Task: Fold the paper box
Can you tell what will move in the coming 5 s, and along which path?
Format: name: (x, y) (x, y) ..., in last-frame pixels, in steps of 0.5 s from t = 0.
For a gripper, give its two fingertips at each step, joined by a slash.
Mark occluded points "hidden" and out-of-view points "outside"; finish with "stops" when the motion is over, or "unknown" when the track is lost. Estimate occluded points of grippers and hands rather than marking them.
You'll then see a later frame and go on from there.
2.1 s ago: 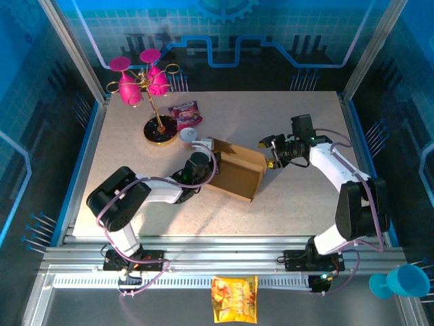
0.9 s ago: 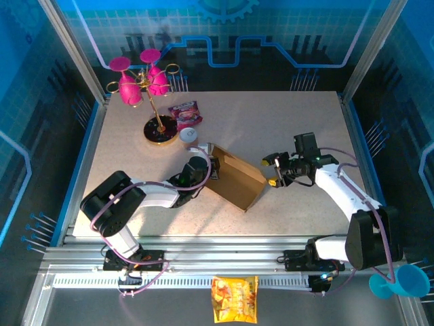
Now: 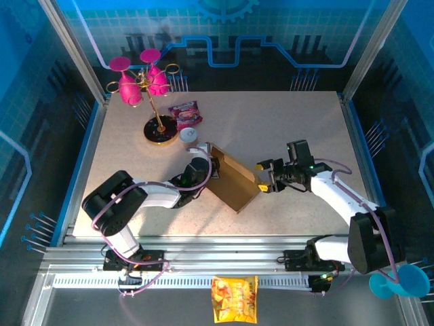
brown cardboard box: (230, 177) (230, 177) (232, 182) (232, 183) (232, 181) (233, 170) (234, 154) (235, 150) (234, 150) (236, 159) (238, 164)
robot's left gripper: (216, 159)/(216, 159) (215, 159)/(217, 159) (210, 165)/(217, 163) (204, 173)/(212, 168) (197, 173)/(202, 167) (179, 159)/(184, 148) (193, 141)/(198, 130) (205, 144)/(210, 133) (209, 143)/(212, 136) (208, 155)/(213, 149) (208, 157)/(213, 151)
robot's right gripper: (256, 170)/(259, 184) (253, 171)/(256, 180) (254, 169)/(257, 175) (254, 169)/(256, 173) (252, 165)/(253, 167) (254, 151)/(254, 152) (256, 134)/(256, 135) (256, 132)/(257, 133) (255, 132)/(255, 133) (251, 140)/(251, 141) (252, 145)/(253, 146)

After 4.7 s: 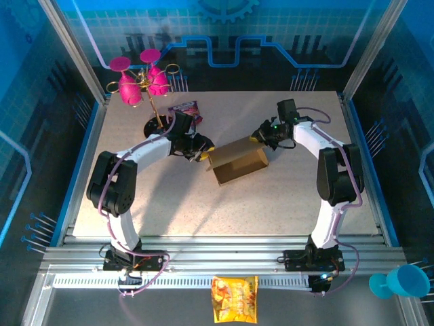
robot's left gripper: (208, 155)/(213, 149) (209, 161)/(214, 156) (207, 171)/(213, 165) (211, 173)/(215, 169) (210, 172)/(213, 169) (205, 171)/(210, 166) (206, 170)/(213, 161) (211, 173)/(215, 169) (213, 171)/(215, 170) (213, 171)/(213, 170) (210, 171)/(210, 171)
robot's right gripper: (251, 140)/(252, 141) (252, 146)/(253, 147) (253, 148)/(254, 149) (257, 150)/(265, 154) (263, 151)/(268, 153) (265, 156)/(268, 157) (265, 156)/(267, 157) (263, 156)/(268, 158) (262, 153)/(273, 160) (254, 158)/(264, 165) (242, 158)/(249, 165)

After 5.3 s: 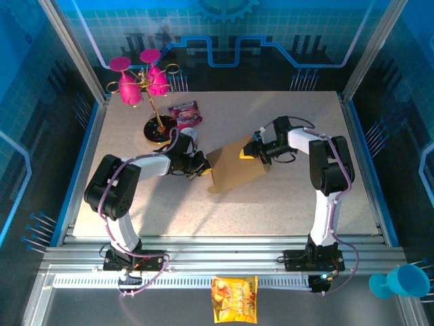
brown cardboard box: (237, 164) (235, 163) (236, 145) (232, 136) (229, 137) (226, 140) (224, 153) (213, 164) (209, 164) (205, 163) (205, 163)
robot's left gripper: (210, 170)/(210, 170) (194, 158)/(202, 151) (174, 136)/(182, 119) (189, 151)/(194, 131) (201, 144)/(202, 125) (210, 144)/(209, 133) (207, 159)/(205, 149) (191, 177)/(190, 167) (188, 177)/(187, 169) stops
robot's right gripper: (240, 158)/(245, 164) (237, 157)/(241, 162) (246, 140)/(248, 149) (241, 129)/(241, 138) (239, 132)/(240, 142) (237, 134)/(237, 144) (242, 138)/(244, 155) (257, 138)/(263, 141) (241, 158)/(247, 153) (236, 150)/(239, 148) (236, 151)/(236, 151)

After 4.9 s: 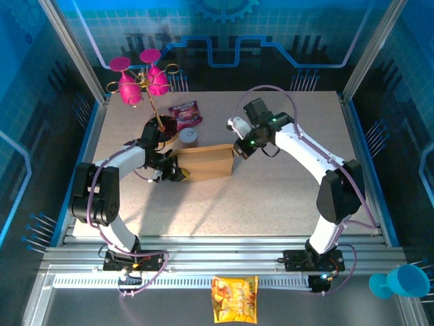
robot's left gripper: (187, 176)/(186, 168) (187, 176)/(186, 168) (187, 176)/(186, 168) (187, 176)/(186, 168) (187, 176)/(186, 168) (179, 181)/(176, 160) (155, 171)/(159, 156) (162, 156)/(171, 155) (169, 157)/(176, 158) (174, 156)/(174, 156) (176, 157)/(176, 157)

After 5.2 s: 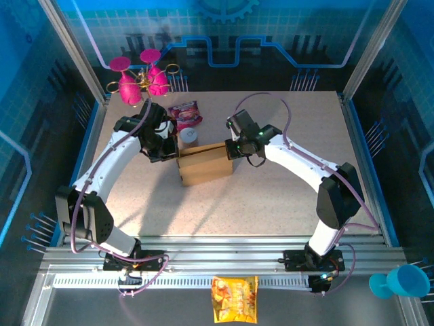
robot's left gripper: (177, 157)/(177, 157) (178, 160)/(178, 160) (178, 160)/(179, 160) (180, 164)/(180, 164) (180, 166)/(180, 166) (182, 165)/(182, 165) (183, 165)/(183, 165) (183, 164)/(183, 164) (177, 172)/(189, 171) (179, 174)/(186, 162) (187, 174)/(185, 158)
robot's right gripper: (232, 150)/(233, 150) (232, 150)/(233, 150) (233, 150)/(233, 150) (234, 151)/(234, 151) (232, 156)/(238, 155) (228, 160)/(240, 161) (233, 147)/(239, 164) (233, 147)/(236, 163) (234, 148)/(235, 159) stops

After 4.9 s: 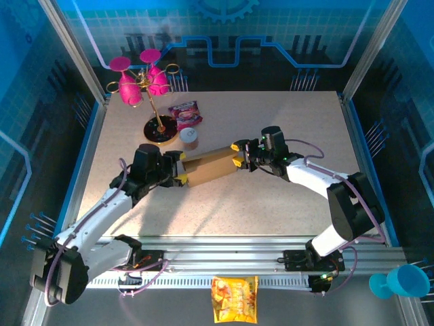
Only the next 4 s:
brown cardboard box: (212, 166) (212, 164) (212, 164) (213, 164) (218, 169) (225, 175) stops
robot's left gripper: (186, 174)/(185, 157) (188, 169)/(186, 161) (188, 167)/(187, 163) (188, 167)/(187, 164) (186, 192)/(187, 176) (167, 196)/(176, 174) (120, 184)/(144, 173) (129, 169)/(151, 163) (137, 158)/(159, 155)
robot's right gripper: (232, 148)/(234, 158) (233, 149)/(234, 158) (234, 149)/(235, 158) (236, 153)/(237, 156) (248, 162)/(254, 171) (267, 169)/(286, 183) (292, 171)/(318, 172) (282, 157)/(305, 155) (283, 153)/(306, 151)

